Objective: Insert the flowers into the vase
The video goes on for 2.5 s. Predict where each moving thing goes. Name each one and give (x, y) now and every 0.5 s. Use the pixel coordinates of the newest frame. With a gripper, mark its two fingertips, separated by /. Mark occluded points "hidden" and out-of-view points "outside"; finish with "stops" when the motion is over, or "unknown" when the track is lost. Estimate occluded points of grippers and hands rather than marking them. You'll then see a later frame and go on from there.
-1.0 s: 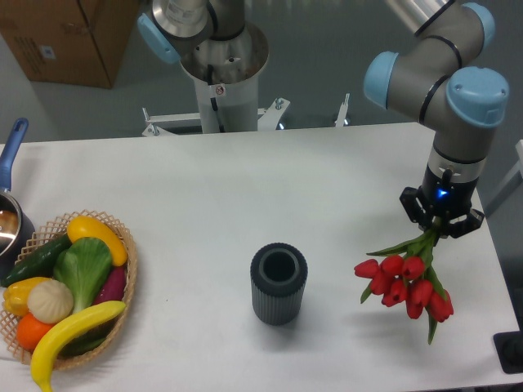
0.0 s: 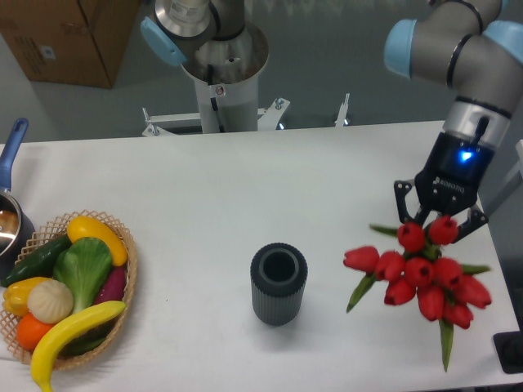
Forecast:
red tulip bouquet: (422, 274) (375, 223) (325, 218) (317, 220) (294, 241) (288, 252)
gripper: (416, 253)/(416, 253) (338, 240)/(338, 240) (298, 244)/(298, 244) (296, 244)/(296, 244) (282, 262)/(269, 248) (315, 277)/(275, 241)

